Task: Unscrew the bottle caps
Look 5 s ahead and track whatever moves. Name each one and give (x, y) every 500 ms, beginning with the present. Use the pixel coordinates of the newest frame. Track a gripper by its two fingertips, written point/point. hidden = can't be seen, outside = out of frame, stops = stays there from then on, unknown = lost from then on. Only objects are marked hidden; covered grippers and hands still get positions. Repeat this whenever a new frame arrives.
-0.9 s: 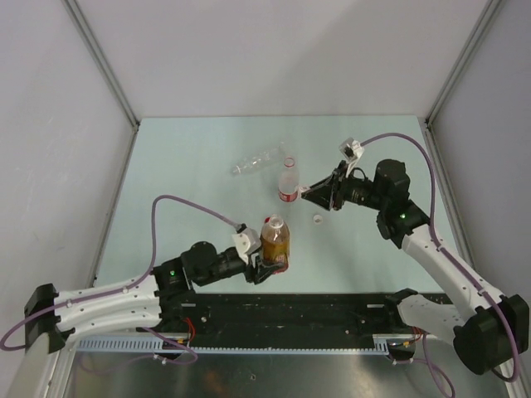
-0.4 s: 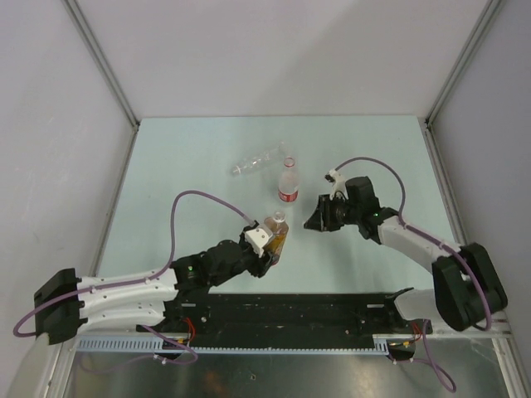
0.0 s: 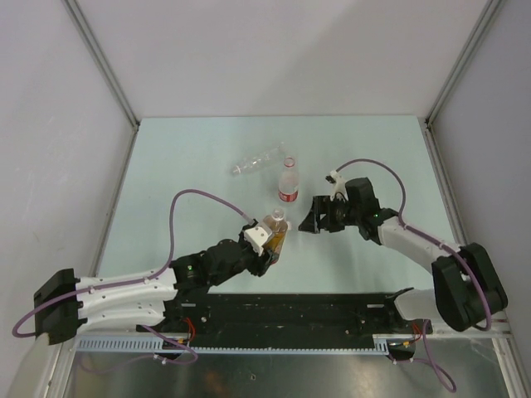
amber tea bottle: (274, 235) (274, 235) (285, 251) (285, 254) (284, 255) (283, 255) (285, 251) (288, 245) (299, 231) (330, 215) (351, 212)
white bottle cap: (287, 226) hidden (275, 230) stops
robot's left gripper: (265, 241)/(278, 254) (266, 240)/(278, 254) (281, 252)/(288, 269) (282, 254)/(289, 272) (283, 255)/(289, 273) (281, 254)/(287, 272) (274, 241)/(287, 268) (268, 233)/(285, 261) stops
robot's right gripper: (299, 227)/(316, 225) (300, 217)/(313, 205) (292, 239)/(293, 215) (285, 245)/(285, 226) (283, 244)/(283, 234) (281, 244)/(281, 233) (281, 240)/(282, 229) (283, 235)/(287, 225) (292, 218)/(299, 211) (330, 196)/(341, 195) (354, 192)/(366, 195)

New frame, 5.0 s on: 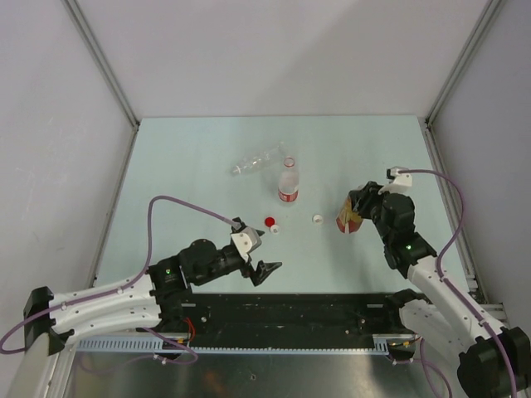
robot's left gripper: (265, 233)/(281, 262) (267, 236)/(283, 265) (265, 236)/(282, 263) (261, 239)/(280, 263) (266, 242)/(284, 266) (261, 238)/(282, 259) (240, 222)/(265, 233) (213, 214)/(237, 218) (221, 224)/(246, 229) (229, 221)/(253, 228) (226, 218)/(250, 226)
robot's right gripper: (354, 192)/(365, 194) (359, 197)/(370, 200) (355, 198)/(372, 203) (346, 194)/(370, 200) (346, 190)/(370, 193) (347, 189)/(372, 191) (364, 185)/(389, 193) (374, 187)/(399, 199) (389, 190)/(414, 206) (398, 197)/(422, 216) (379, 196)/(406, 207)

